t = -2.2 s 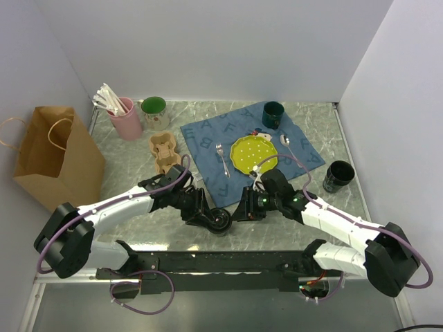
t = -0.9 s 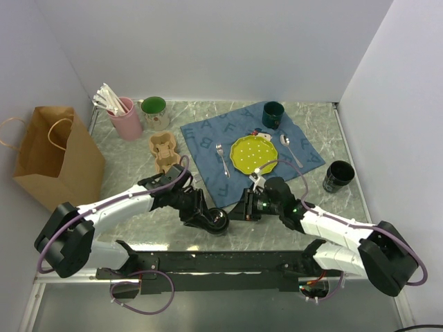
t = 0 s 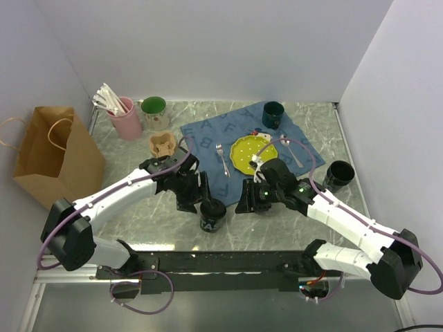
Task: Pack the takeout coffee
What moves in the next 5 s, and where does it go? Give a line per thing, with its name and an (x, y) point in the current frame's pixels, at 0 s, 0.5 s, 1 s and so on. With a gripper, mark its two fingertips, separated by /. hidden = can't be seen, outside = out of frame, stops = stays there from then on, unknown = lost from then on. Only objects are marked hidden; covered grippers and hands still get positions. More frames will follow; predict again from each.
black lidded coffee cup: (213, 215) (222, 215) (240, 227) (251, 242) (252, 248) (255, 240) (268, 220) (283, 206) (298, 192) (302, 195) (305, 196)
robot's left gripper: (196, 212)/(212, 207) (193, 207)/(210, 201) (182, 211)/(198, 206) (184, 212)/(200, 207) (186, 213)/(202, 209) (187, 208)/(204, 205) (189, 197)/(205, 194) (187, 194)/(203, 190) (186, 193)/(201, 188) stops
robot's right gripper: (236, 211)/(243, 211) (235, 204)/(243, 202) (227, 201)/(240, 196) (246, 227)/(264, 225) (257, 243)/(270, 243) (262, 236)/(268, 236) (273, 203)/(280, 203) (291, 183)/(297, 184) (302, 186)/(308, 187) (301, 189)/(307, 189) (303, 192)/(308, 190)

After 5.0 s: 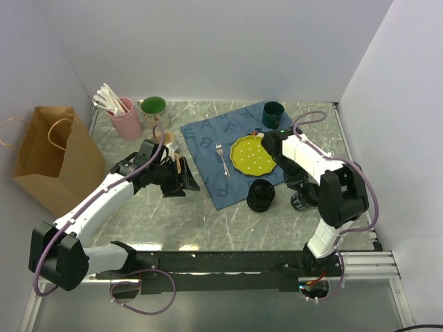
robot's left gripper: (185, 194)/(198, 189) (184, 198)/(198, 193) (184, 198)/(198, 193) (180, 194)/(195, 189) (156, 164)/(174, 154) (95, 150)/(113, 131) (61, 147)/(80, 132) (119, 153)/(133, 145) (59, 144)/(75, 128) (50, 174)/(70, 157) (73, 167)/(74, 166)
robot's right gripper: (303, 191)/(309, 190) (298, 193)/(305, 191) (291, 194)/(303, 190) (287, 190)/(301, 187) (274, 165)/(292, 164) (262, 177)/(286, 174) (263, 182)/(286, 176) (260, 183)/(283, 177) (259, 181)/(281, 175) (262, 184)/(284, 177) (262, 187)/(284, 180)

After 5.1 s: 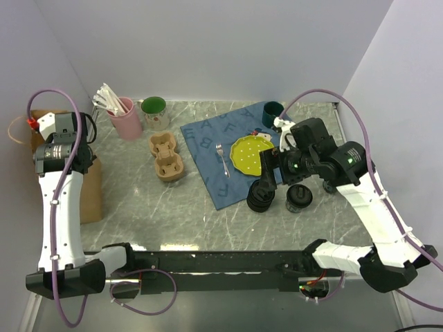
brown paper bag: (67, 166) (100, 175) (115, 172) (123, 168) (126, 162) (125, 161) (124, 163) (133, 175) (154, 193) (160, 198) (161, 200)
robot's left gripper: (77, 167)/(77, 167) (106, 169)/(106, 169) (113, 172)/(121, 163) (109, 162)/(120, 152) (109, 156)/(121, 146) (106, 152)/(119, 141) (97, 148)/(111, 137) (73, 137)/(90, 123) (92, 154)/(107, 140) (94, 172)/(107, 156) (97, 179)/(108, 163)
robot's right gripper: (261, 185)/(283, 177) (258, 179)/(280, 172) (210, 184)/(223, 168) (156, 190)/(166, 172) (141, 176)/(142, 173) (143, 180)/(147, 172) (139, 180)/(139, 180) (174, 203)/(174, 203) (210, 195)/(210, 195) (225, 172)/(235, 166) (211, 195)/(226, 199)

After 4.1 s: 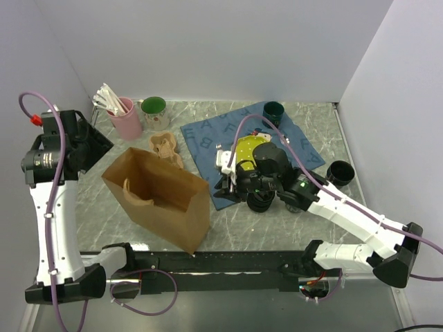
brown paper bag: (159, 197) (160, 199) (161, 200) (162, 201) (163, 202) (161, 202) (166, 201) (182, 203) (203, 239) (213, 251) (215, 246)
robot's left gripper: (95, 160)/(109, 145) (91, 176)/(104, 160) (100, 181)/(111, 165) (102, 188)/(113, 171) (102, 188)/(113, 172) (103, 188)/(113, 172) (96, 180)/(107, 165) (97, 159)/(110, 144) (115, 168)/(128, 159) (138, 160)/(151, 154) (148, 154)/(157, 150)
robot's right gripper: (214, 195)/(215, 189) (230, 179)/(241, 177) (201, 191)/(216, 197) (191, 191)/(204, 197) (200, 186)/(214, 192) (204, 194)/(216, 199) (215, 195)/(215, 195) (235, 190)/(235, 190) (248, 199)/(248, 199) (244, 195)/(244, 195) (241, 192)/(241, 192)

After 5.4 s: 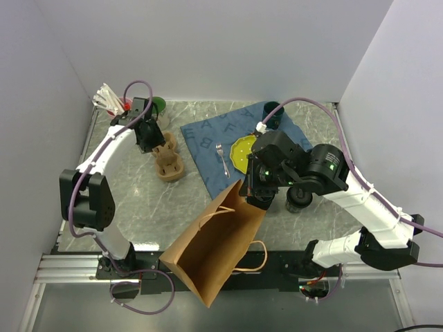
brown paper bag: (214, 243) (214, 244) (215, 244) (215, 244) (215, 242) (212, 234) (206, 225) (197, 216) (192, 216) (185, 215) (184, 214)
cardboard cup carrier: (166, 156) (166, 156) (166, 155) (166, 153) (165, 150) (161, 138) (161, 127) (165, 122) (165, 141) (160, 167) (163, 174)
robot's left gripper: (152, 150)/(162, 146) (159, 154)/(170, 149) (158, 157)/(168, 152) (160, 158)/(169, 153) (160, 153)/(167, 149) (158, 143)/(165, 140) (154, 126)/(162, 123) (159, 124)/(166, 123) (157, 151)/(161, 153) (153, 168)/(157, 170) (155, 173)/(161, 174)
robot's right gripper: (241, 192)/(241, 192) (243, 192)/(243, 192) (243, 192)/(243, 192) (243, 192)/(243, 192) (244, 191)/(244, 191) (238, 188)/(239, 188) (234, 173)/(240, 174) (228, 163)/(235, 163) (227, 163)/(236, 163) (242, 168)/(251, 168) (242, 173)/(252, 172)

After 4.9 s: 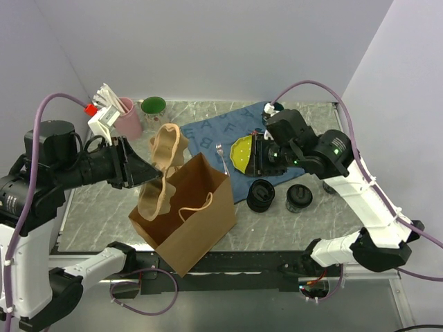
brown paper bag: (184, 214) (184, 214) (184, 215) (184, 217) (184, 217) (184, 217) (187, 218) (200, 222) (203, 224) (204, 224) (209, 226)
cardboard cup carrier: (162, 172) (169, 185) (178, 183) (180, 185) (180, 185) (179, 184) (178, 187) (184, 195) (198, 210) (206, 224) (214, 231)
robot's left gripper: (155, 172)/(161, 173) (162, 184)/(169, 185) (173, 182)/(180, 183) (174, 185)/(182, 186) (175, 185)/(183, 186) (174, 183)/(182, 185) (171, 190)/(179, 191) (180, 194)/(188, 195) (194, 206)/(202, 208) (191, 207)/(191, 207) (187, 188)/(193, 189)
robot's right gripper: (246, 172)/(256, 171) (228, 175)/(234, 166) (226, 192)/(226, 171) (208, 209)/(203, 186) (210, 216)/(203, 191) (206, 196)/(206, 195) (215, 190)/(215, 190) (216, 196)/(216, 196) (218, 197)/(218, 197) (225, 199)/(225, 199) (226, 202)/(226, 198)

